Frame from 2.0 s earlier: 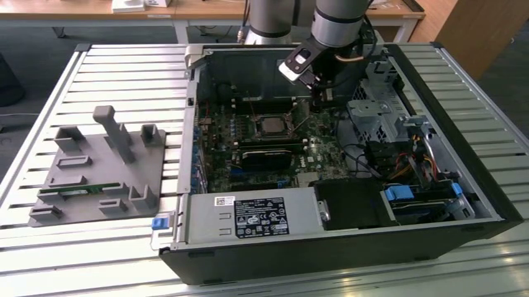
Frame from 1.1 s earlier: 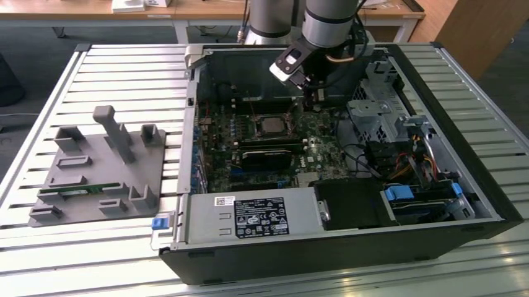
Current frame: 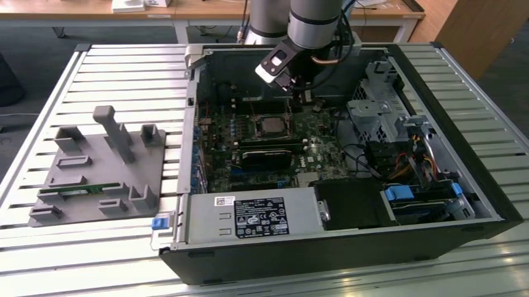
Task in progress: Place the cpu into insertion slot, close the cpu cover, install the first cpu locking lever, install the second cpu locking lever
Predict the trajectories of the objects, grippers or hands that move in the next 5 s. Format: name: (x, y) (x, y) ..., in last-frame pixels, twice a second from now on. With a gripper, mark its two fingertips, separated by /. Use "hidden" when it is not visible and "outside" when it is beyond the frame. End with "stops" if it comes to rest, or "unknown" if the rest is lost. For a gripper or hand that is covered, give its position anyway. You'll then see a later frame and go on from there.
metal CPU socket cover: (287, 111) (274, 121) stops
gripper: (295, 116)/(295, 116) (291, 117)/(291, 117) (288, 119)/(288, 118) (283, 120)/(283, 120) (279, 121)/(279, 121) (274, 123)/(274, 123) (272, 125)/(272, 125) (270, 126)/(270, 126) (268, 127)/(268, 127) stops

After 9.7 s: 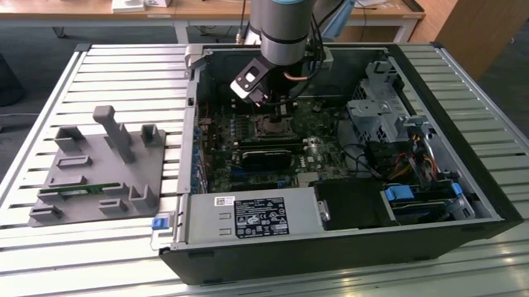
gripper: (274, 127)/(274, 126) (275, 126)/(275, 126) (275, 124)/(275, 123) (275, 121)/(275, 121) (276, 117)/(276, 117) (276, 114)/(276, 114) (276, 111)/(276, 110) (277, 107)/(277, 107) (277, 103)/(277, 103) stops

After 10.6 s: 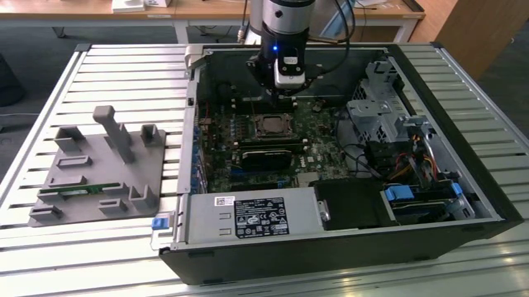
gripper: (274, 109)/(274, 109) (274, 110)/(274, 110) (274, 110)/(273, 110) (273, 111)/(273, 111) (273, 111)/(272, 111) (273, 112)/(273, 112) (272, 112)/(272, 112) (270, 113)/(270, 113) (268, 114)/(268, 114) (261, 114)/(261, 114) (256, 115)/(256, 115)

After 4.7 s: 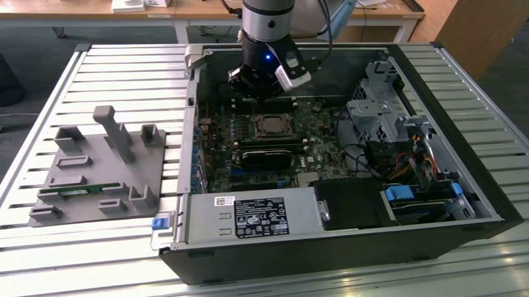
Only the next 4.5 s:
gripper: (258, 115)/(258, 115) (255, 114)/(255, 114) (253, 114)/(253, 114) (251, 114)/(251, 114) (248, 113)/(247, 113) (245, 111)/(245, 111) (245, 109)/(245, 109) stops

